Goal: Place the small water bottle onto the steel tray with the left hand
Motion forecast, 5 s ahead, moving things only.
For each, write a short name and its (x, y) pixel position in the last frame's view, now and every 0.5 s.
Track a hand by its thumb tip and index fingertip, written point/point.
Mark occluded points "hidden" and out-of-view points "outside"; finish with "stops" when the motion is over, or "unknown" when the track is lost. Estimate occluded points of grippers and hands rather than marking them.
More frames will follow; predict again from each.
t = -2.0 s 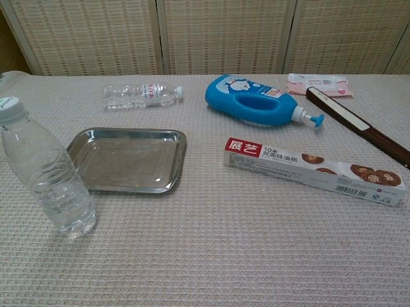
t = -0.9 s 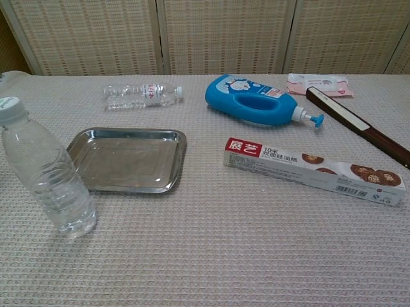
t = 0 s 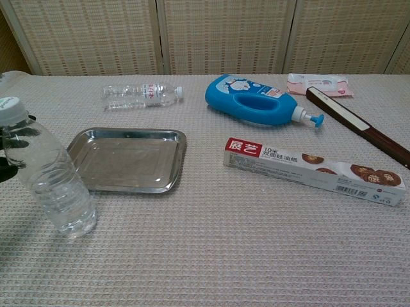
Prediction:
clear water bottle with green and white cap: (47, 172) (51, 171) (57, 162) (44, 146) (14, 88) (30, 55) (15, 56) (20, 63) (21, 71) (14, 53) (13, 33)
left five-fingered robot hand: (17, 169)/(35, 118) (49, 178)/(63, 125) (68, 171)/(77, 125) (62, 149)/(63, 117) (28, 104)/(24, 62) (30, 30)/(31, 14) (24, 55)/(22, 34) (29, 53)/(28, 37) (34, 54)/(35, 41) (35, 49)/(33, 31) (36, 30)/(32, 12)

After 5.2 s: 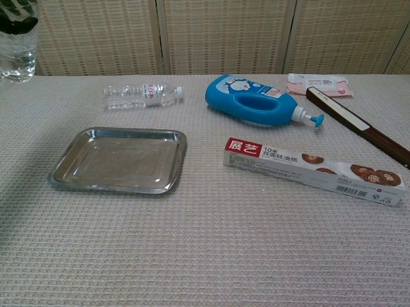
clear water bottle with green and white cap: (13, 26) (54, 64) (86, 72) (89, 89) (79, 101) (77, 108) (82, 112) (87, 113) (92, 113) (92, 111) (89, 112)
left five-fingered robot hand: (37, 20)/(31, 3) (70, 51)/(70, 40) (99, 59)/(97, 51) (104, 77)/(100, 67) (95, 91)/(90, 79) (94, 99)/(82, 83) (98, 104)/(80, 84) (102, 109)/(86, 89) (106, 113)/(96, 89) (107, 114)/(96, 80) (98, 107)/(89, 71)

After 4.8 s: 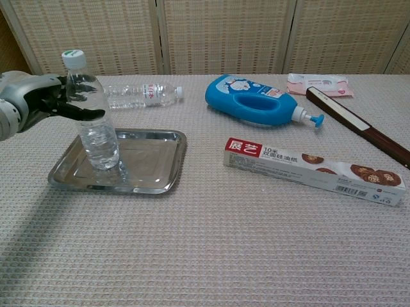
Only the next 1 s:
clear water bottle with green and white cap: (91, 112) (86, 113) (83, 114)
left five-fingered robot hand: (104, 113)/(95, 78) (89, 98)/(81, 61) (72, 86)/(67, 48)

